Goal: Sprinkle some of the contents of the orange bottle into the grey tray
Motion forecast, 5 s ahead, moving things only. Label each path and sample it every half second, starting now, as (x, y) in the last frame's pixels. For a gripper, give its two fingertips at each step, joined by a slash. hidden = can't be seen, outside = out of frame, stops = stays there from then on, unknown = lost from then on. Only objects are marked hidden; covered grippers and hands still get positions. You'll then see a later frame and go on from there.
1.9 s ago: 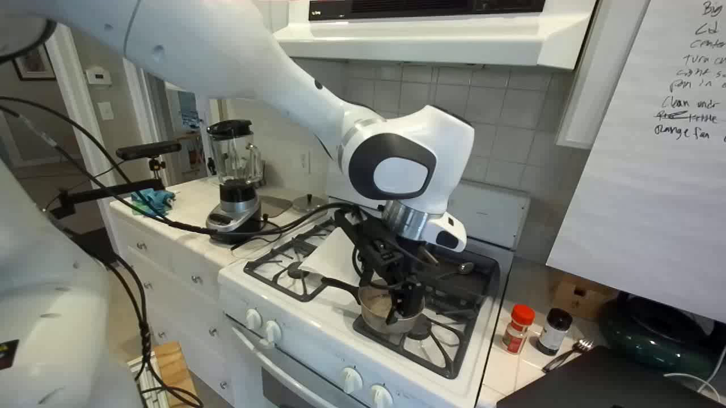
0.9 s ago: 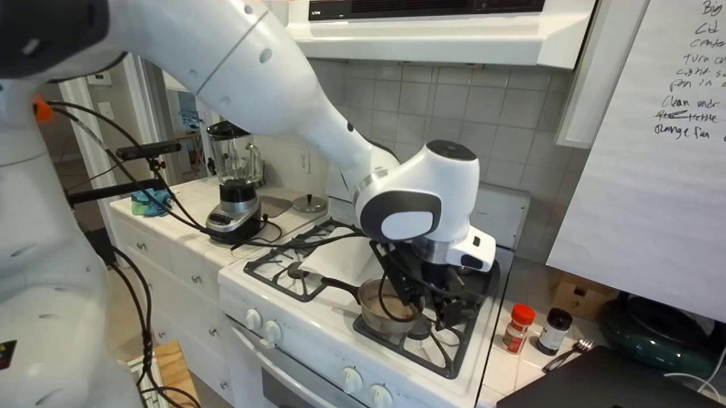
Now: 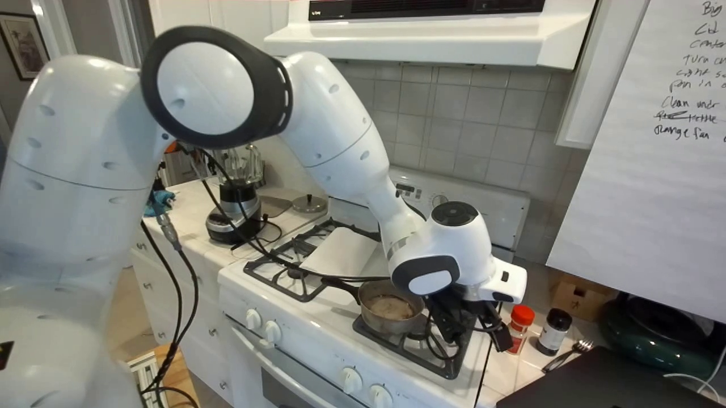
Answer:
orange-capped spice bottle: (517, 329) (517, 329) (517, 329) (517, 329) (517, 329) (517, 329) (517, 329) (515, 326) (503, 312) (489, 293) (473, 276)
gripper: (501, 347)/(477, 315) (516, 350)/(491, 320) (515, 347)/(490, 318) (522, 348)/(496, 319) (529, 348)/(504, 319) (531, 349)/(506, 320) (527, 348)/(507, 325) (522, 342)/(509, 328) (506, 326)/(490, 315) (509, 305)/(488, 299) (484, 282)/(464, 283)

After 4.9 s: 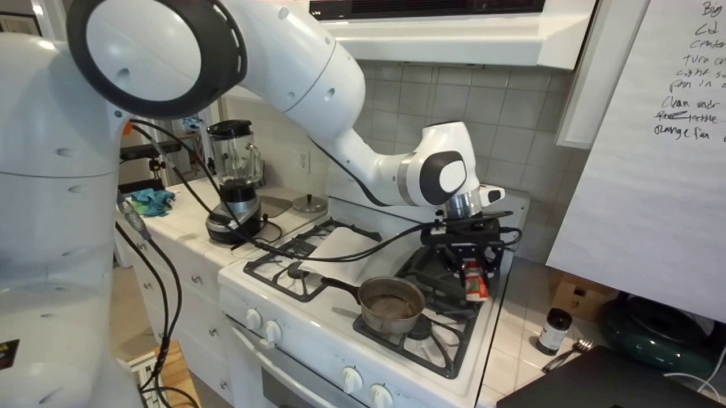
orange-capped spice bottle: (474, 278) (469, 264) (473, 254) (482, 244) (483, 232) (486, 225) (488, 213) (491, 200) (493, 190) (494, 186) (495, 182)
gripper: (488, 285)/(467, 285) (474, 264)/(455, 270) (486, 257)/(470, 267) (492, 239)/(483, 251) (492, 230)/(485, 243) (496, 220)/(490, 234) (505, 199)/(504, 213) (501, 180)/(503, 192) (497, 184)/(499, 197) (498, 175)/(502, 188) (495, 179)/(498, 192)

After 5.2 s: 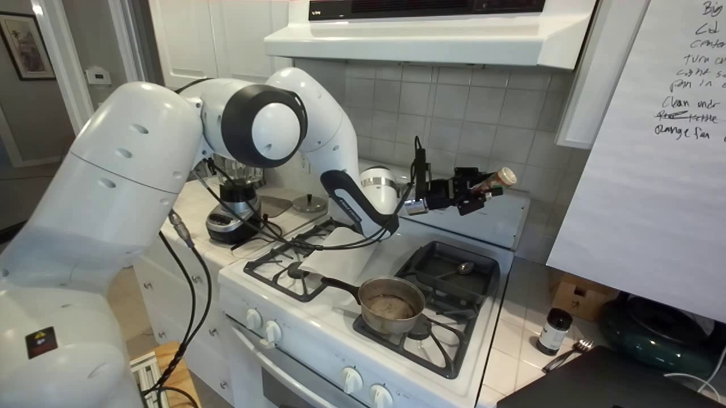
orange-capped spice bottle: (496, 180) (489, 197) (490, 212) (505, 227) (503, 240) (499, 255) (505, 266) (510, 275) (507, 283) (499, 289) (510, 303)
gripper: (497, 175)/(500, 189) (494, 181)/(497, 194) (496, 207)/(495, 222) (514, 221)/(507, 237) (513, 236)/(501, 249) (511, 256)/(494, 265) (520, 266)/(501, 272) (520, 282)/(501, 286) (517, 289)/(497, 291) (507, 294)/(487, 294) (521, 315)/(500, 308)

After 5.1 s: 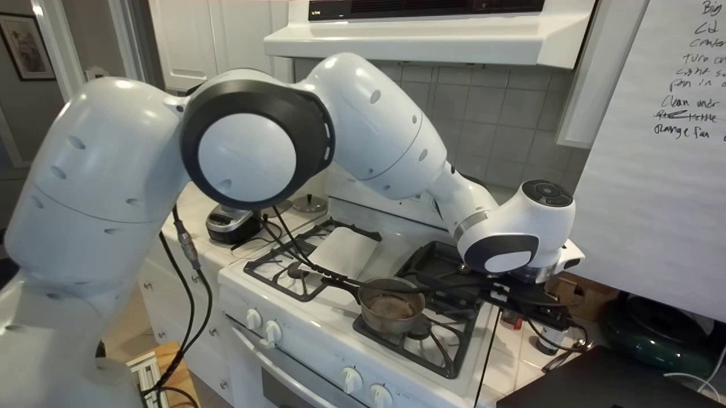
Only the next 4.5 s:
gripper: (524, 318)/(503, 310) (525, 325)/(506, 315) (528, 330)/(509, 320) (527, 331)/(508, 320) (526, 319)/(508, 309) (524, 318)/(507, 309) (527, 319)/(507, 309) (537, 319)/(501, 303) (531, 314)/(495, 296) (534, 288)/(502, 265)

